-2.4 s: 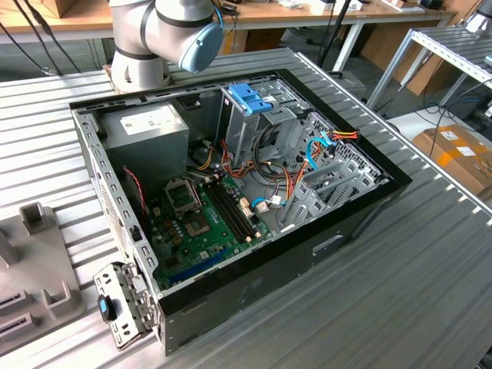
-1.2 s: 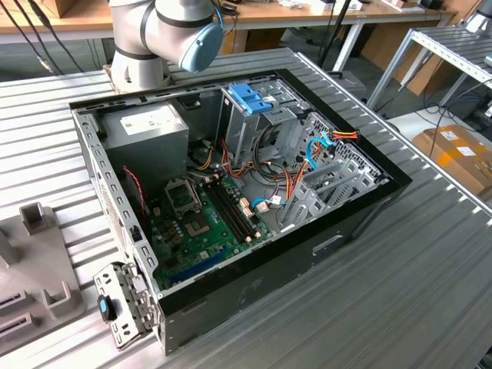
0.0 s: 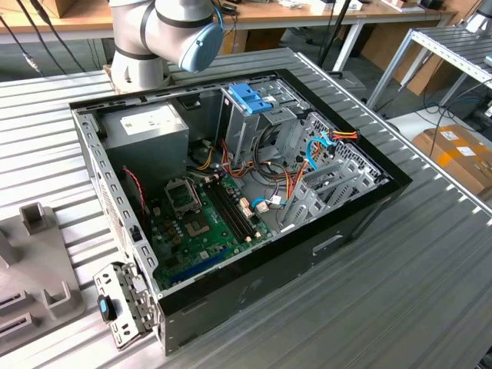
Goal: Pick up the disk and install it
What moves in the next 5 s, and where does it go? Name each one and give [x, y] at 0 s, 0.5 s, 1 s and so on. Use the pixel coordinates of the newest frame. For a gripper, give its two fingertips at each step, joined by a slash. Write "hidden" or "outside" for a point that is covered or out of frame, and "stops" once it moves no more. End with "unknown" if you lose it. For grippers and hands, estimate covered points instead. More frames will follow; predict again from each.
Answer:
hard disk in blue caddy: hidden hidden hidden hidden hidden hidden [5, 71] [14, 57] [32, 48] [69, 47] [102, 46]
gripper: outside outside outside outside outside outside outside outside outside/[6, 1] outside/[63, 8] [95, 2]/[102, 13]

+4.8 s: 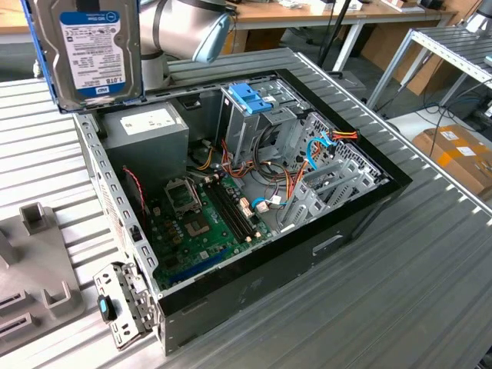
hard disk in blue caddy: [91, 46] [118, 45] [141, 44] [161, 43] [191, 41] [216, 40] [236, 39] [244, 39] [248, 38] [248, 38] [252, 38]
gripper: [83, 1]/[90, 11] [115, 4]/[123, 14] [141, 5]/[149, 15] [167, 5]/[176, 14] [197, 5]/[207, 14] [219, 5]/[229, 13] [241, 4]/[251, 13] [250, 4]/[260, 12] stops

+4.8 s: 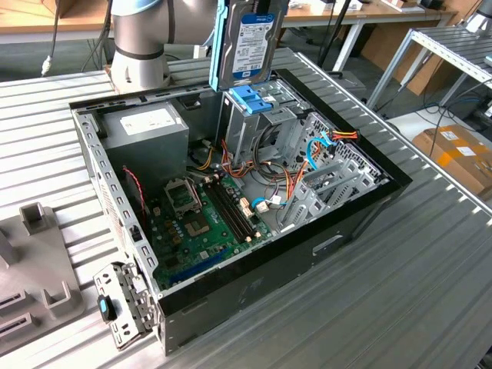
hard disk in blue caddy: [248, 38] [259, 37] [267, 37] [270, 36] [271, 37] [273, 38] [280, 41] [295, 53] [304, 61] [314, 71] [327, 84]
gripper: [250, 4]/[260, 12] [259, 4]/[269, 12] [272, 3]/[283, 11] [273, 3]/[283, 11] [273, 4]/[283, 11] [276, 5]/[286, 13] [283, 7]/[293, 15] [296, 16]/[307, 24] [311, 28]/[323, 36] [323, 37]/[336, 47] [336, 47]/[350, 57]

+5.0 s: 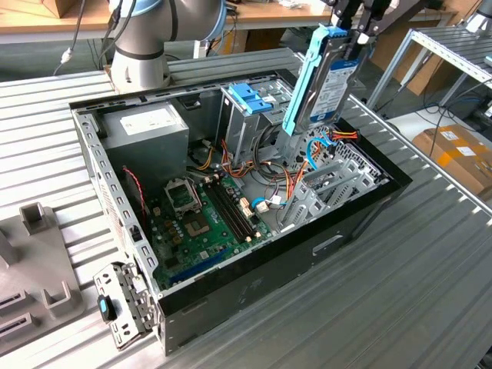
hard disk in blue caddy: [327, 84] [343, 97] [356, 110] [359, 113] [358, 115] [356, 119] [355, 122] [355, 124] [355, 127] stops
gripper: [336, 47]/[350, 57] [352, 59]/[366, 70] [367, 71]/[382, 83] [370, 74]/[386, 85] [370, 75]/[385, 86] [366, 82]/[381, 94] [366, 82]/[381, 94] [366, 83]/[381, 94] [368, 84]/[382, 95] [368, 88]/[382, 99] [367, 96]/[381, 107]

